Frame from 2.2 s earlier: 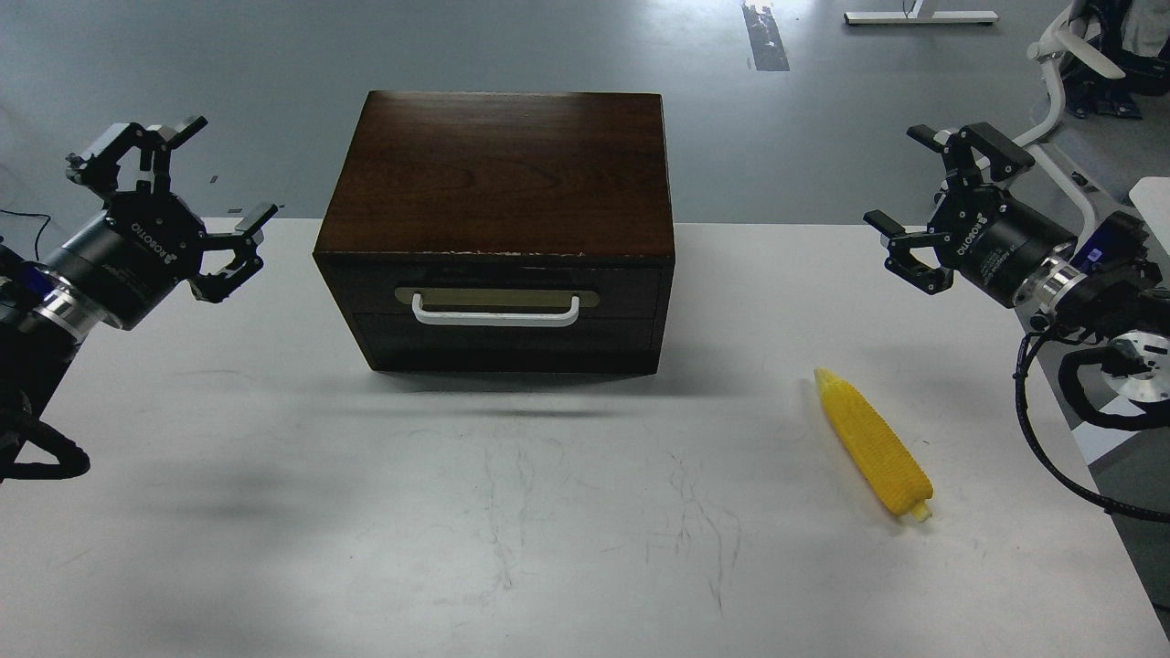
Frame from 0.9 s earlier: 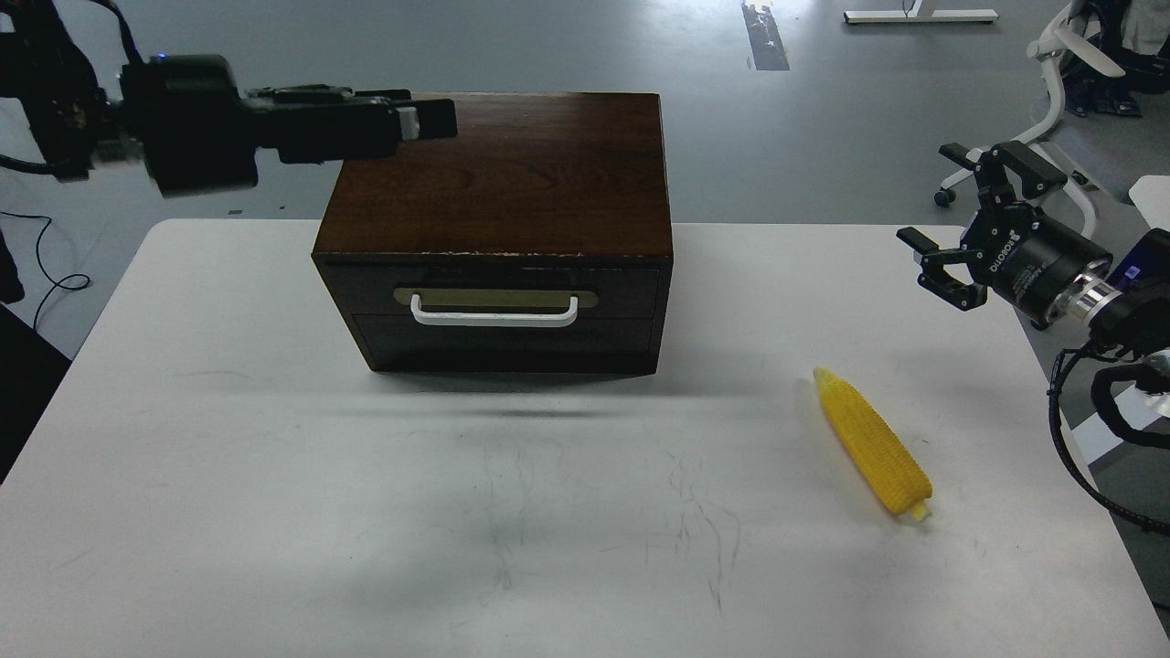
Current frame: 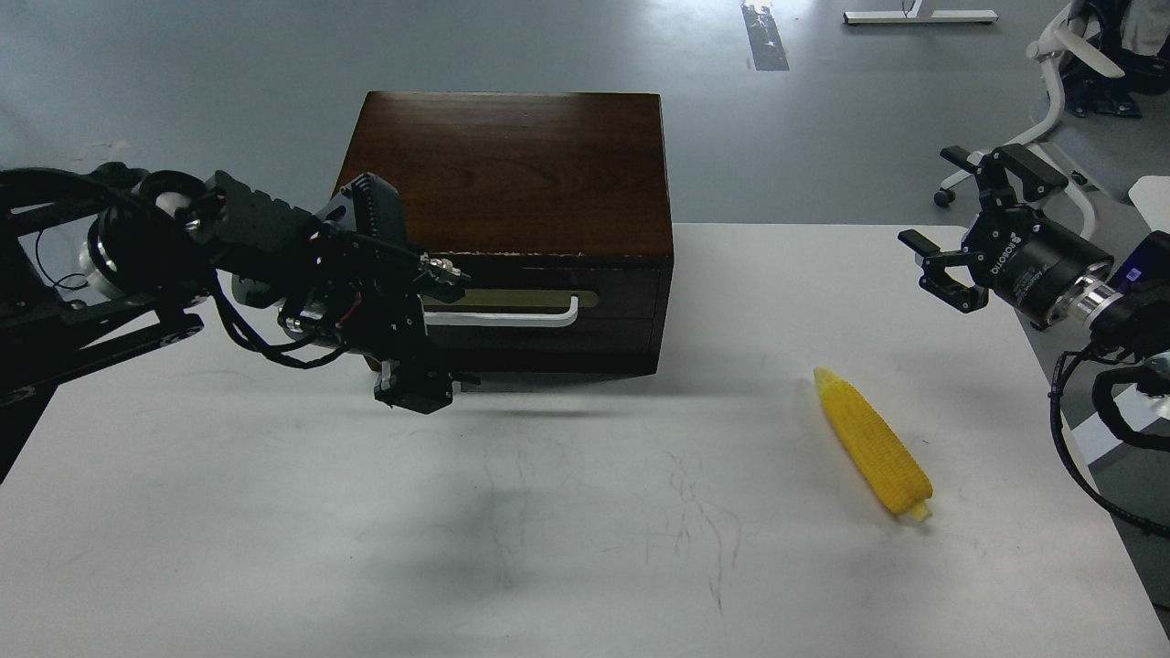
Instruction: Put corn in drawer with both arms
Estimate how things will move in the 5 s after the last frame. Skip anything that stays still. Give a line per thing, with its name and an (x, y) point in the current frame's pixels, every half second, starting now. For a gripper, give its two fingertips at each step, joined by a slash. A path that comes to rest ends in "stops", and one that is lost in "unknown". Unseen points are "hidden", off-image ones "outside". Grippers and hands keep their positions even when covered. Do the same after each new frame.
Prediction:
wooden drawer with white handle: (495, 289) (495, 289) (495, 289) (495, 289) (495, 290) (496, 298) (498, 320) (500, 343) (498, 350) (503, 352) (508, 351)
robot's left gripper: (469, 369)/(452, 287) (495, 373)/(480, 292) (502, 370)/(486, 290) (503, 366)/(487, 288) (498, 380)/(482, 303) (515, 417)/(506, 336) (515, 461)/(513, 375) (526, 502)/(525, 411) (523, 513)/(521, 420) (528, 517)/(526, 424) (533, 515)/(531, 423)
robot's right gripper: (954, 138)/(911, 216) (952, 139)/(909, 216) (953, 138)/(910, 216) (953, 140)/(910, 218) (954, 143)/(912, 221) (961, 140)/(917, 218) (967, 140)/(923, 218) (967, 142)/(923, 219) (978, 140)/(933, 217) stops

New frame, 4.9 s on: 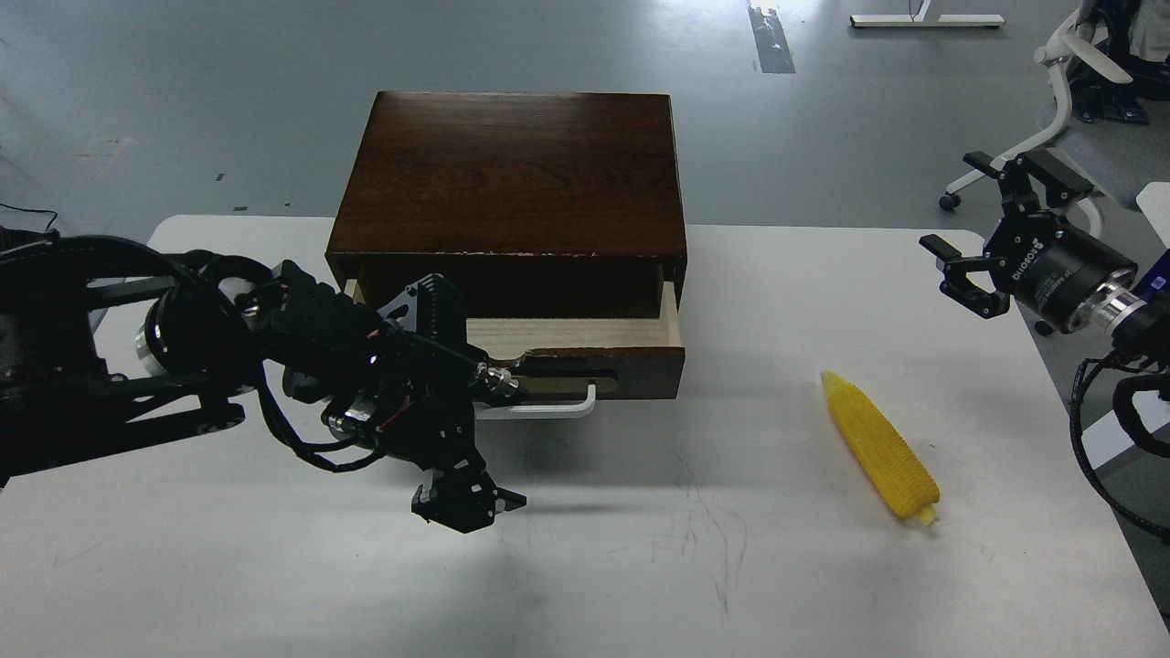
robot's left gripper: (532, 515)/(529, 423) (541, 511)/(540, 417) (547, 511)/(548, 417) (542, 504)/(537, 414) (534, 488)/(526, 402) (537, 483)/(530, 395) (525, 483)/(521, 395) (515, 474)/(515, 385) (531, 464)/(534, 373) (531, 438)/(533, 344) (535, 317)/(497, 261)

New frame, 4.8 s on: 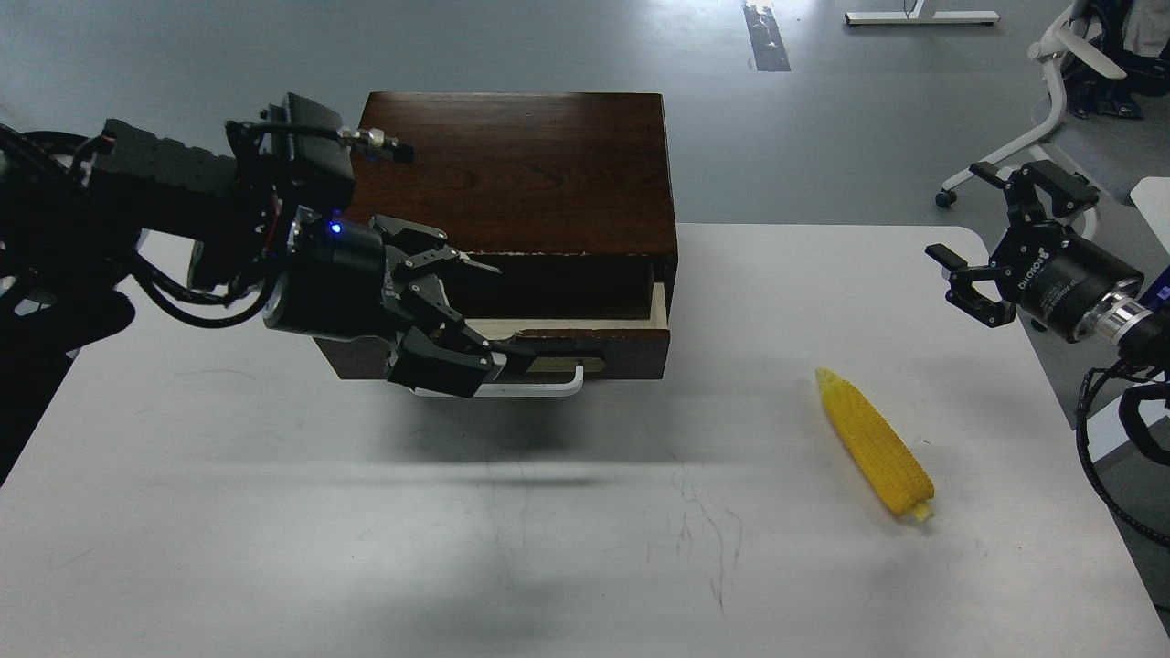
yellow corn cob: (876, 444) (876, 444) (876, 444) (876, 444) (876, 444) (865, 419) (807, 287) (745, 160) (553, 213) (531, 263) (541, 287)
robot's left gripper: (531, 375)/(508, 289) (414, 43)/(415, 120) outside/(252, 45) outside/(268, 35) outside/(267, 33) outside/(263, 25) outside/(264, 25) outside/(264, 20) outside/(258, 17) outside/(254, 16) outside/(247, 13)
robot's right gripper: (983, 153)/(939, 230) (981, 151)/(936, 228) (959, 171)/(946, 244) (930, 309)/(982, 319) (882, 417)/(936, 403) (875, 449)/(898, 441) (888, 407)/(893, 405) (770, 174)/(777, 167) (568, 211)/(571, 200) (560, 268)/(561, 255) (566, 284)/(566, 271)

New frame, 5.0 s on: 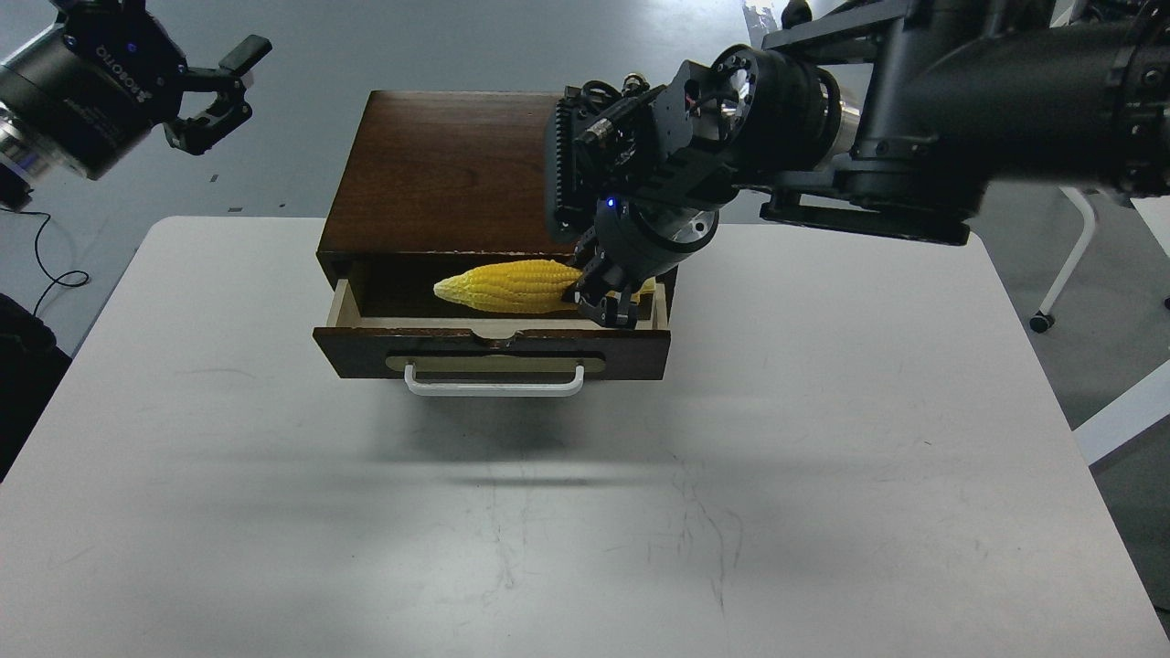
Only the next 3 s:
yellow corn cob: (541, 287) (541, 296) (544, 299) (551, 307) (557, 303) stops
robot's left gripper: outside/(246, 13) outside/(241, 8) outside/(241, 8) outside/(240, 7) outside outside/(240, 4) outside/(250, 40)
robot's right gripper: (567, 284)/(567, 271) (568, 298)/(568, 278) (572, 310)/(573, 274) (574, 320)/(576, 264) (571, 303)/(574, 240) (541, 116)/(602, 68) outside/(777, 54)

